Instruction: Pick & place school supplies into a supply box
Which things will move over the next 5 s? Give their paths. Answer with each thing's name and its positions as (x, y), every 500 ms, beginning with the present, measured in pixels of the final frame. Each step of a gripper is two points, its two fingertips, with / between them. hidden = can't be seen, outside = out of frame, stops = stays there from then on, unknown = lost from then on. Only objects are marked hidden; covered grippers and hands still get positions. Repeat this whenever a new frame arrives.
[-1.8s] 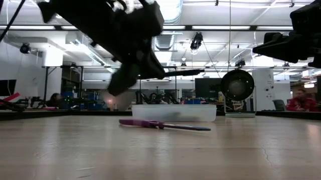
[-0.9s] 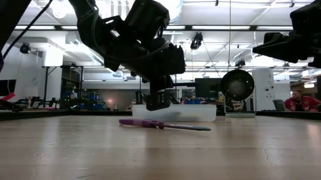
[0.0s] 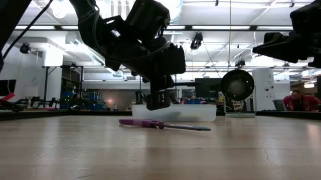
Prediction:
black pen: (174, 84) (176, 109) (177, 118) stops
purple scissors: (164, 125) (164, 125) (164, 125) (164, 125) (164, 125) (164, 125) (164, 125) (163, 125) (164, 124) (170, 116) (179, 102)
robot's left gripper: (171, 83)/(171, 84) (171, 81)/(171, 85) (172, 79)/(173, 84) (175, 76)/(175, 81) (173, 77)/(173, 82) (144, 90)/(142, 92) (133, 101)/(129, 103) (132, 119)/(128, 122) (134, 126)/(130, 128) (131, 126)/(131, 126) (154, 104)/(154, 104)

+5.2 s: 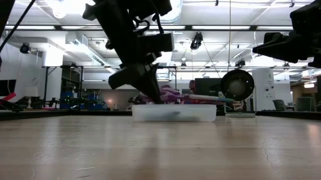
purple scissors: (183, 97) (177, 97) (172, 97) (171, 97) (172, 107) (168, 109) (168, 109) (169, 110) (170, 108) (170, 105) (171, 103)
robot's left gripper: (158, 98)/(158, 99) (161, 85)/(161, 85) (148, 97)/(148, 97) (149, 98)/(149, 98) (154, 101)/(154, 102) (157, 96)/(157, 100) (148, 99)/(147, 104) (148, 100)/(146, 105) (146, 103)/(143, 108) (150, 100)/(148, 105) (146, 103)/(146, 103)

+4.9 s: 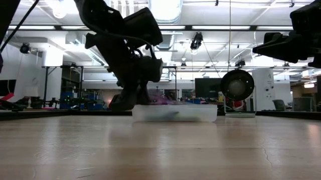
purple scissors: (171, 102) (173, 104) (175, 105) (178, 107) (176, 114) (175, 116) stops
translucent plastic supply box: (175, 113) (177, 113) (179, 113) (181, 114) (179, 114) stops
robot's left gripper: (147, 104)/(147, 104) (146, 103)/(146, 103) (149, 108)/(149, 108) (153, 111)/(153, 111) (154, 108)/(151, 112) (154, 85)/(152, 89) (157, 56)/(155, 59) (146, 46)/(146, 48) (131, 58)/(130, 60) (101, 32)/(100, 31) (88, 29)/(88, 28)

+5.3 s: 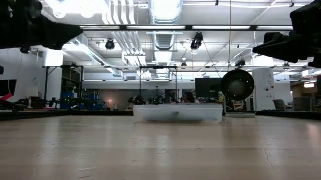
robot's left gripper: (84, 34)/(82, 33) (81, 53)/(77, 52) (82, 69)/(77, 69) (80, 84)/(75, 85) (77, 92)/(72, 93) stops
robot's right gripper: (256, 51)/(253, 51) (256, 51)/(253, 51) (256, 52)/(253, 51) (256, 52)/(253, 51) (256, 52)/(253, 51) (256, 52)/(253, 51) (256, 52)/(253, 51) (256, 52)/(253, 51) (257, 44)/(254, 44) stops

